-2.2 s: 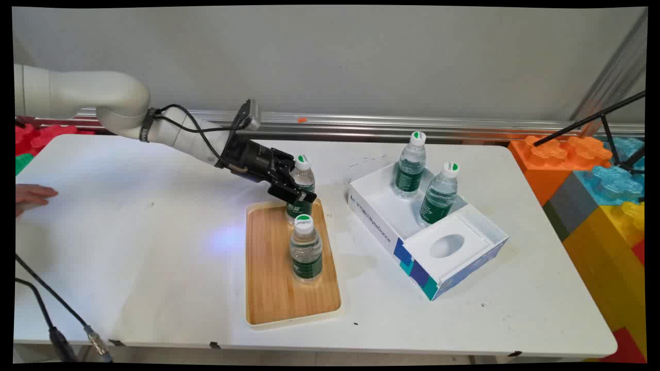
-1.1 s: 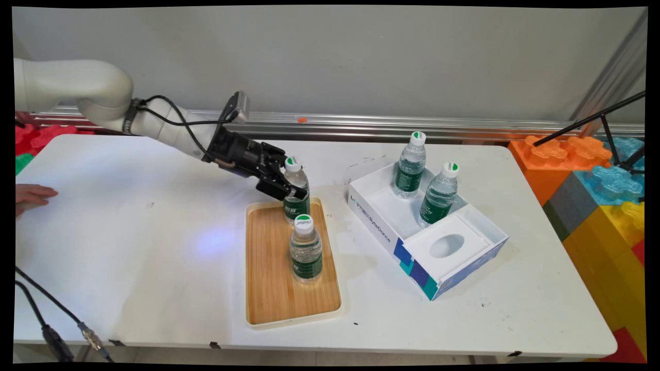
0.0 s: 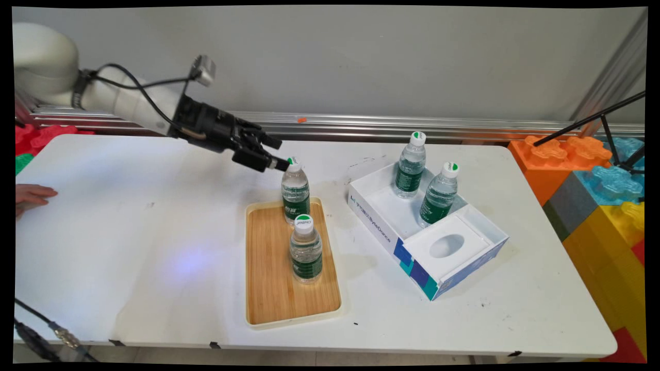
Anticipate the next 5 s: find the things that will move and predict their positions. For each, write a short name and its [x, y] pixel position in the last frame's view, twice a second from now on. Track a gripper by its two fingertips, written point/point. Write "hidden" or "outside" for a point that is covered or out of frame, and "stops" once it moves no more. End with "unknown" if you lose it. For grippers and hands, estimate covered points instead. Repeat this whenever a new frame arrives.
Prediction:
black two-finger gripper: [288, 167]/[280, 144] [311, 141]/[302, 115] [339, 120]/[327, 90] [392, 131]/[376, 95] [407, 142]/[392, 106] [420, 155]/[406, 118] [422, 174]/[410, 138] [424, 193]/[414, 157] [429, 206]/[421, 171] [440, 209]/[432, 174] [449, 209]/[438, 173]

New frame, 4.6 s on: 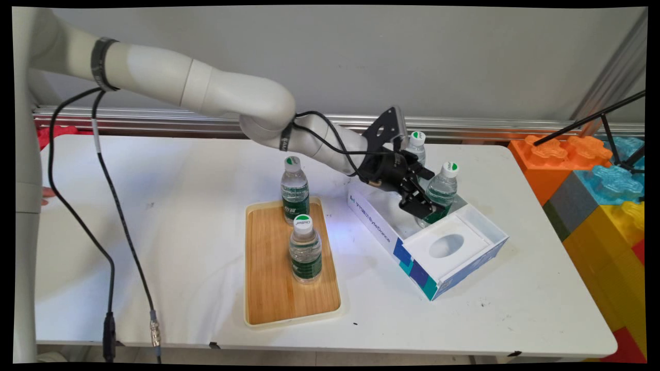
water bottle with green label: [438, 197] [438, 197] [438, 197] [438, 197] [439, 193] [440, 194] [435, 193] [429, 193] [426, 186] [423, 179] [411, 175]
black two-finger gripper: [442, 210]/[434, 175] [450, 209]/[439, 172] [457, 207]/[443, 170] [459, 204]/[443, 170] [461, 201]/[447, 173] [461, 200]/[448, 176] [457, 198]/[444, 174] [453, 196]/[440, 171] [453, 191]/[438, 158] [453, 185]/[436, 144] [444, 183]/[426, 135]

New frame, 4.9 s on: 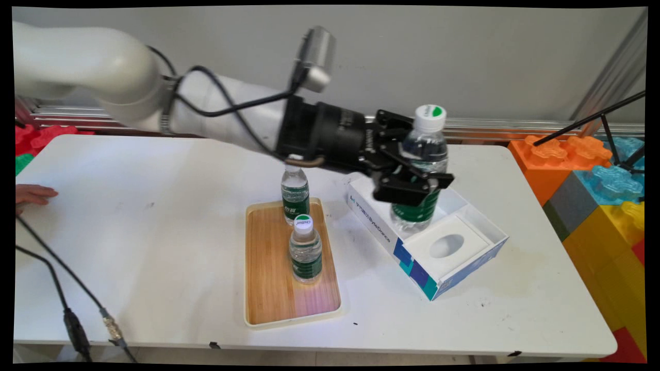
water bottle with green label: [420, 173] [356, 186] [297, 200] [257, 215] [244, 227] [246, 236] [252, 245] [259, 251] [265, 254] [270, 254] [273, 252]
black two-finger gripper: [453, 180]/[434, 132] [385, 199]/[376, 156] [320, 215]/[316, 173] [277, 229]/[278, 192] [263, 240]/[267, 210] [263, 247]/[267, 219] [268, 255]/[273, 229] [274, 262]/[279, 236] [281, 264]/[285, 239] [286, 264]/[289, 239] [288, 261]/[291, 237]

